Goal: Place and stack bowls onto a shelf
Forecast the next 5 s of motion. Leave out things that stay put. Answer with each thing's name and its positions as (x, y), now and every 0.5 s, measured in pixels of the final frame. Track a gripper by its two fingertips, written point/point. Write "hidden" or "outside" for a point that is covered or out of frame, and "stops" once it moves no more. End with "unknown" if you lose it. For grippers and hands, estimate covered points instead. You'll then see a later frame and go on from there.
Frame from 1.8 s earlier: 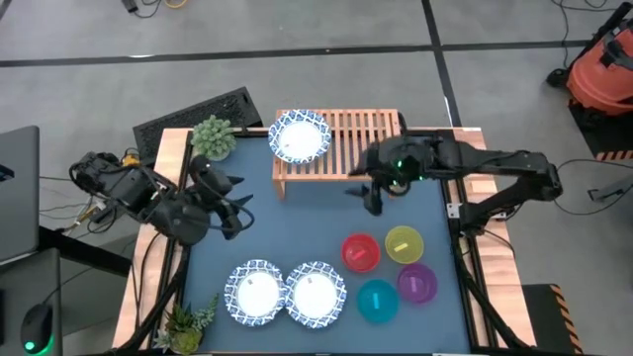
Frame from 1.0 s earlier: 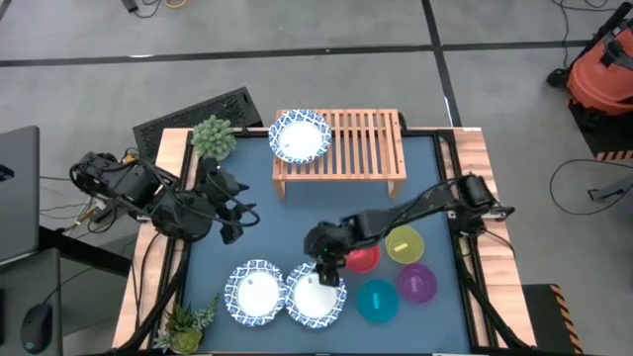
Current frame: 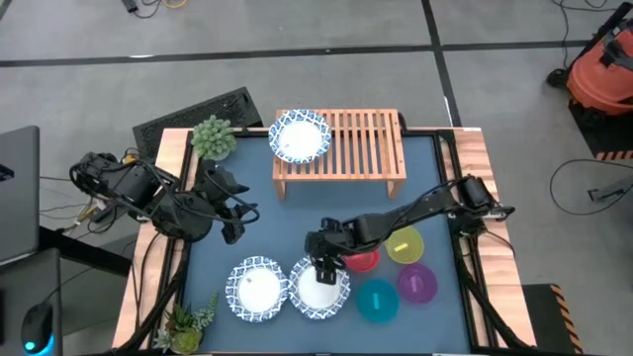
blue patterned paper bowl: (318, 287) (318, 287) (320, 277) (323, 251) (327, 217) (329, 147) (302, 122) (301, 128) (301, 134) stops
robot's left gripper: (250, 190)/(257, 204) (250, 189)/(257, 204) (250, 188)/(257, 202) (250, 184)/(257, 198) (254, 183)/(262, 197) (256, 175)/(264, 190) (256, 165)/(263, 180) (251, 154)/(259, 170) (250, 149)/(258, 164) (252, 151)/(259, 166) (253, 168)/(258, 183)
robot's right gripper: (312, 266)/(313, 251) (317, 270)/(318, 255) (323, 259)/(323, 259) (330, 241)/(330, 241) (339, 193)/(339, 193) (352, 125)/(352, 125) (320, 113)/(320, 113) (318, 119)/(318, 119) (317, 121)/(319, 120) (316, 114)/(325, 113) (314, 135)/(322, 128)

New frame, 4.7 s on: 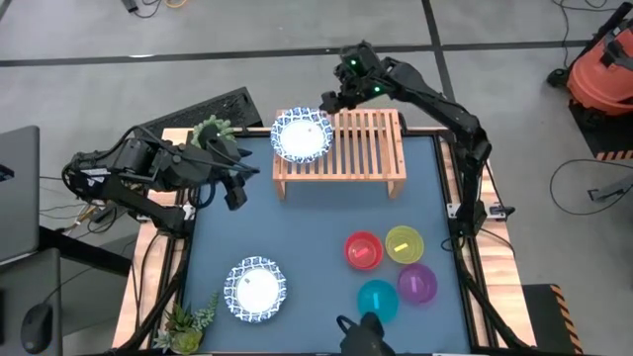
blue patterned paper bowl: (255, 289) (255, 289) (255, 289) (256, 290) (259, 293) (262, 297) (265, 294) (267, 285) (277, 241) (297, 143) (300, 131)
robot's left gripper: (253, 154)/(259, 169) (250, 180)/(253, 195) (207, 136)/(212, 147) (198, 136)/(202, 145) (203, 140)/(208, 150) (202, 141)/(208, 151) (202, 141)/(207, 151) (202, 141)/(207, 151) (201, 138)/(207, 148) (205, 137)/(212, 149) (208, 138)/(215, 151)
robot's right gripper: (320, 107)/(329, 104) (304, 173)/(310, 162) (281, 235)/(287, 223) (284, 252)/(292, 241) (280, 267)/(288, 257) (275, 276)/(282, 266) (276, 279)/(283, 269) (281, 276)/(281, 276) (291, 224)/(291, 224) (321, 129)/(321, 129) (323, 116)/(323, 116)

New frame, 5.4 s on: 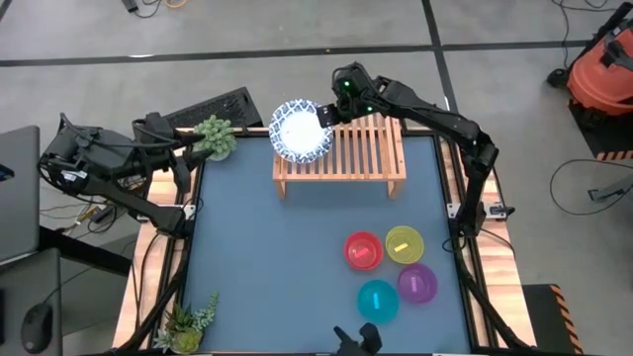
yellow plastic bowl: (404, 244) (404, 244) (404, 244) (404, 244) (404, 244) (404, 244) (404, 244) (404, 243) (394, 224) (382, 188) (374, 146)
robot's left gripper: (208, 137)/(215, 149) (208, 136)/(216, 149) (210, 140)/(217, 153) (230, 153)/(236, 167) (256, 152)/(259, 167) (278, 163)/(280, 179) (286, 162)/(288, 178) (286, 151)/(289, 167) (258, 148)/(262, 163) (247, 160)/(251, 173) (269, 165)/(273, 179)
robot's right gripper: (321, 117)/(324, 117) (325, 111)/(333, 109) (373, 137)/(382, 129) (405, 186)/(416, 180) (422, 224)/(434, 219) (418, 237)/(428, 233) (415, 240)/(425, 236) (418, 237)/(418, 237) (411, 225)/(412, 225) (388, 160)/(388, 160) (383, 133)/(384, 133)

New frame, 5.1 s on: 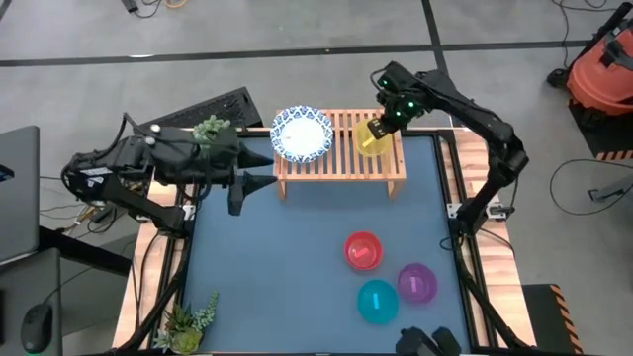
robot's left gripper: (274, 162)/(277, 177) (278, 140)/(277, 155) (277, 136)/(277, 149) (285, 134)/(287, 148) (287, 107)/(285, 121) (290, 170)/(293, 182) (308, 200)/(309, 215) (314, 217)/(302, 233) (291, 271)/(289, 288) (320, 257)/(320, 275) (332, 245)/(321, 259)
robot's right gripper: (382, 131)/(382, 131) (374, 130)/(375, 129) (373, 127)/(379, 125) (373, 121)/(382, 117) (366, 168)/(374, 160) (373, 202)/(377, 191) (382, 229)/(389, 219) (389, 252)/(396, 243) (359, 240)/(365, 231) (381, 244)/(388, 235) (376, 247)/(384, 241)

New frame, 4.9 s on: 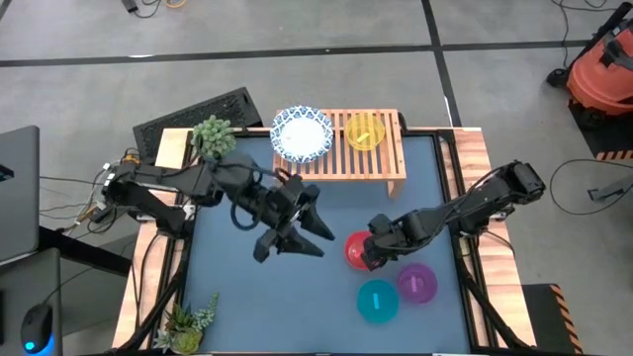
red plastic bowl: (363, 250) (363, 250) (363, 250) (363, 249) (363, 234) (364, 191) (366, 136) (367, 125) stops
robot's left gripper: (332, 243)/(322, 257) (331, 258)/(322, 277) (316, 228)/(305, 248) (303, 201)/(292, 220) (303, 189)/(301, 207) (308, 200)/(311, 213) (326, 175)/(320, 187) (318, 131)/(311, 140) (309, 112)/(303, 119) (316, 148)/(310, 156) (309, 224)/(307, 235)
robot's right gripper: (374, 251)/(383, 245) (374, 238)/(382, 231) (370, 242)/(377, 234) (371, 245)/(376, 239) (372, 234)/(372, 233) (369, 168)/(369, 168) (377, 118)/(377, 117) (376, 119)/(377, 118) (369, 116)/(378, 112) (393, 128)/(404, 124) (400, 202)/(410, 194)

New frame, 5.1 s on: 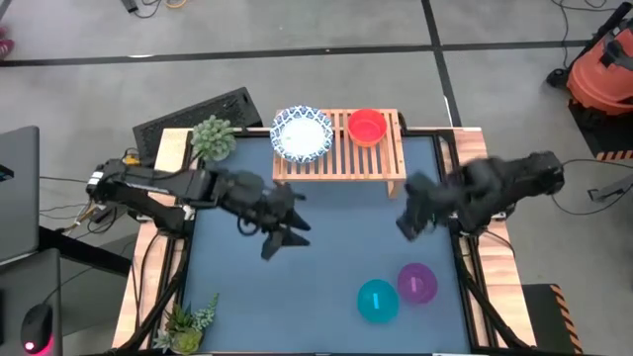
purple plastic bowl: (416, 284) (416, 284) (416, 284) (416, 283) (405, 274) (399, 244) (385, 192) (379, 134) (374, 125) stops
robot's left gripper: (309, 230)/(309, 243) (314, 250)/(306, 266) (314, 247)/(306, 263) (312, 253)/(303, 270) (311, 261)/(300, 276) (320, 209)/(317, 221) (297, 184)/(300, 193) (311, 170)/(313, 178) (301, 123)/(297, 130) (297, 108)/(294, 115) (295, 116)/(291, 123)
robot's right gripper: (404, 218)/(414, 210) (426, 282)/(440, 277) (432, 293)/(446, 291) (429, 284)/(444, 283) (421, 277)/(426, 277) (418, 245)/(419, 245) (398, 188)/(399, 188) (391, 124)/(391, 124) (379, 112)/(379, 112) (387, 114)/(388, 114) (383, 111)/(388, 110)

